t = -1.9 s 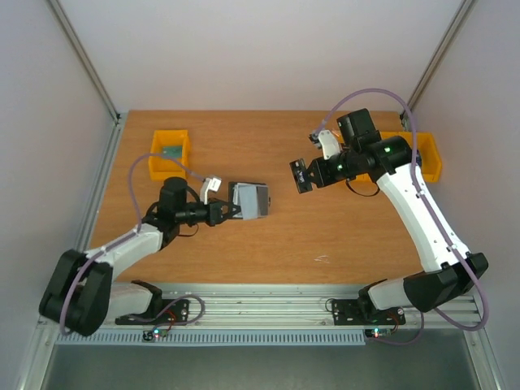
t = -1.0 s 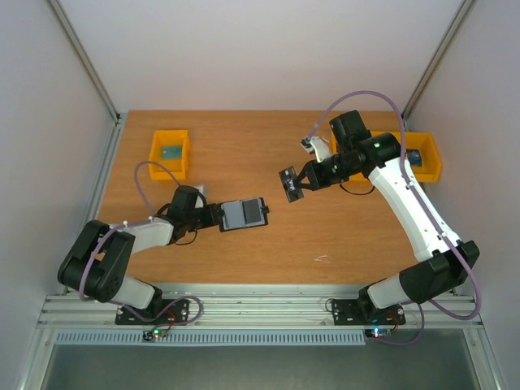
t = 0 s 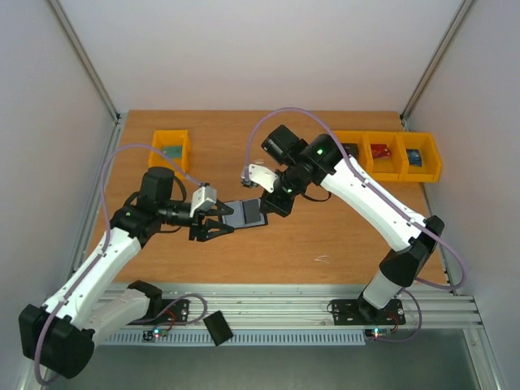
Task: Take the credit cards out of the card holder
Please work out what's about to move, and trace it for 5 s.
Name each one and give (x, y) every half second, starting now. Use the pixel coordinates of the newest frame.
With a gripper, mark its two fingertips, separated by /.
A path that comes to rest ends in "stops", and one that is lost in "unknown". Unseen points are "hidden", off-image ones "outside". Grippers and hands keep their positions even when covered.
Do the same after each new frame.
black credit card: (218, 327) (217, 330) (217, 331) (217, 331) (217, 331) (214, 331) (207, 330) (204, 330) (219, 325) (243, 306) (231, 311)
robot's left gripper: (234, 212)/(234, 230) (227, 224)/(228, 243) (213, 262)/(206, 283) (216, 301)/(195, 317) (229, 312)/(198, 327) (220, 319)/(186, 331) (237, 311)/(202, 329) (240, 320)/(208, 337) (239, 326)/(208, 337) (258, 312)/(232, 325) (243, 314)/(214, 327)
robot's right gripper: (260, 209)/(260, 209) (261, 216)/(262, 214) (250, 239)/(252, 236) (250, 270)/(255, 265) (254, 279)/(261, 272) (254, 282)/(261, 275) (254, 281)/(261, 273) (254, 282)/(261, 275) (245, 290)/(251, 283) (236, 290)/(242, 285) (230, 297)/(237, 291)

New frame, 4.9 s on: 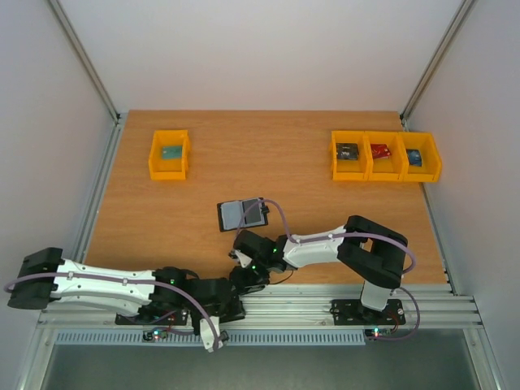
black credit card: (231, 310) (231, 312) (231, 313) (233, 314) (239, 311) (246, 307) (248, 305) (245, 305) (239, 305) (243, 305) (253, 305)
robot's left gripper: (244, 314)/(216, 327) (232, 305)/(206, 320) (232, 305)/(209, 320) (235, 309)/(217, 321) (240, 310)/(226, 320) (245, 299)/(232, 310) (239, 284)/(227, 297) (246, 285)/(233, 299) (244, 282)/(228, 302) (244, 286)/(224, 304) (258, 280)/(239, 300)
robot's right gripper: (229, 297)/(236, 291) (245, 292)/(254, 287) (234, 305)/(243, 301) (234, 304)/(243, 301) (242, 307)/(251, 304) (250, 311)/(260, 307) (256, 305)/(267, 300) (245, 304)/(255, 300) (251, 298)/(262, 295) (259, 296)/(270, 291) (261, 297)/(273, 292)

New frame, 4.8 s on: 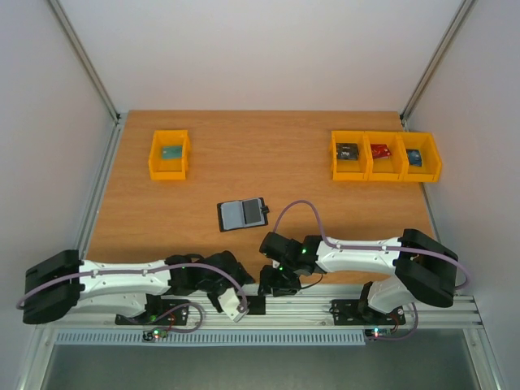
black credit card: (251, 305) (256, 305) (258, 305) (258, 305) (257, 303) (255, 299) (254, 295) (254, 294) (255, 292) hidden (265, 232)
robot's left gripper: (255, 281)/(235, 301) (260, 272)/(244, 296) (253, 273)/(236, 295) (261, 277)/(244, 296) (259, 266)/(244, 287) (258, 261)/(243, 285) (251, 286)/(241, 307) (249, 287)/(241, 307) (245, 295)/(243, 300) (251, 288)/(251, 288) (250, 249)/(250, 249)
robot's right gripper: (259, 296)/(270, 291) (271, 298)/(282, 293) (265, 304)/(275, 300) (261, 303)/(271, 300) (256, 289)/(266, 286) (264, 284)/(275, 280) (276, 275)/(288, 270) (281, 273)/(293, 268) (282, 272)/(294, 267) (286, 258)/(298, 253) (281, 190)/(289, 178)

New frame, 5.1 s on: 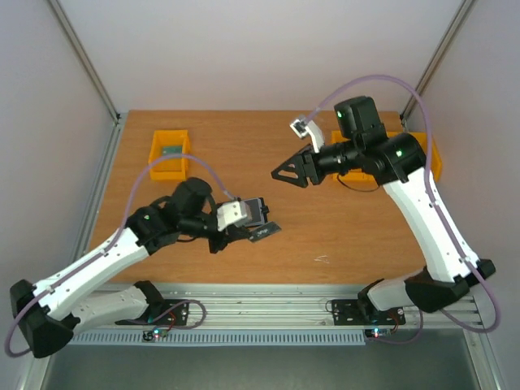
black credit card: (265, 232) (267, 200) (268, 200) (269, 199) (270, 197) (297, 180) (343, 154) (344, 139) (344, 143) (345, 147) (347, 150)
robot's left gripper: (251, 234)/(251, 234) (255, 207)/(255, 207) (257, 205)/(257, 205) (258, 205)/(258, 205) (258, 203)/(258, 203) (242, 175)/(258, 198) (203, 183)/(230, 196) (200, 189)/(227, 202) stops
robot's right gripper: (274, 177)/(279, 162) (275, 197)/(275, 180) (277, 198)/(277, 189) (278, 195)/(280, 182) (276, 192)/(276, 190) (312, 158)/(312, 158) (359, 141)/(359, 141) (350, 129)/(350, 129) (347, 135)/(347, 135) (345, 138)/(352, 138) (351, 133)/(360, 132)

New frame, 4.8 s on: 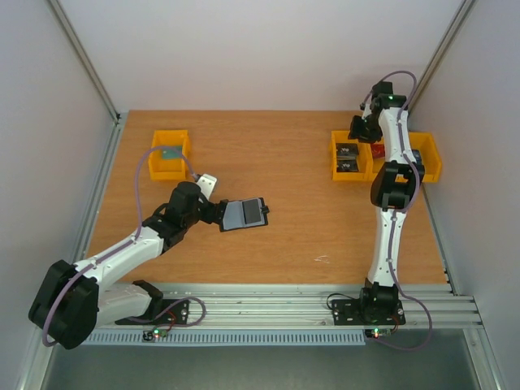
black card holder with clear sleeves: (243, 214) (243, 214) (243, 214) (243, 214) (243, 214) (243, 214) (241, 214) (240, 212) (242, 190) (244, 178) (245, 168)
dark grey credit card: (252, 211) (252, 211) (252, 211) (252, 211) (252, 211) (252, 211) (249, 212) (248, 212) (254, 192) (256, 181) (257, 172)
robot's left gripper: (200, 189)/(227, 201) (212, 191)/(236, 208) (213, 193)/(237, 208) (204, 199)/(227, 198) (211, 206)/(231, 202) (214, 205)/(233, 202) (219, 206)/(236, 203) (229, 205)/(230, 205) (236, 178)/(237, 179) (227, 156)/(228, 158) (224, 155)/(224, 156)
robot's right gripper: (349, 135)/(358, 134) (339, 118)/(349, 114) (256, 177)/(264, 172) (255, 200)/(262, 198) (248, 202)/(253, 201) (253, 201)/(260, 199) (248, 205)/(253, 205) (248, 202)/(248, 202) (279, 175)/(292, 167) (273, 179)/(276, 150) (263, 168)/(263, 167)

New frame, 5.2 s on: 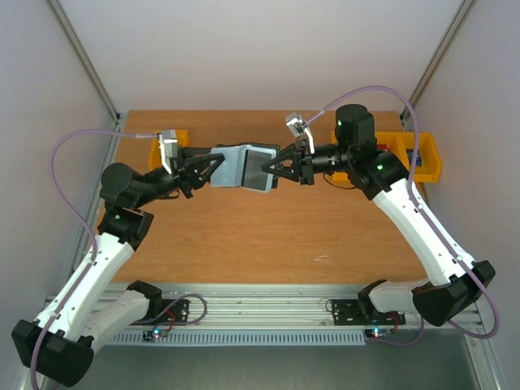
black card holder with clear sleeves: (244, 167) (250, 165) (241, 166) (231, 168) (233, 170) (241, 180) (243, 185) (239, 179) (236, 174) (236, 165) (236, 167)
dark grey credit card: (257, 171) (258, 168) (250, 170) (242, 172) (242, 176) (247, 186) (249, 189) (246, 183) (244, 178) (240, 170) (239, 171)
robot's left gripper: (221, 149)/(223, 154) (207, 143)/(216, 154) (231, 168)/(234, 176) (232, 172)/(233, 175) (231, 177)/(231, 177) (226, 174)/(226, 174) (231, 180)/(232, 186) (235, 181)/(236, 192) (238, 186)/(238, 186) (233, 177)/(233, 177) (233, 179)/(233, 179)
robot's right gripper: (263, 167)/(263, 166) (275, 154)/(276, 154) (247, 166)/(248, 165) (244, 171)/(244, 169) (246, 177)/(246, 171) (254, 172)/(254, 171) (253, 169)/(253, 168) (248, 161)/(248, 160) (246, 160)/(246, 160) (245, 171)/(244, 161) (246, 169)/(246, 168)

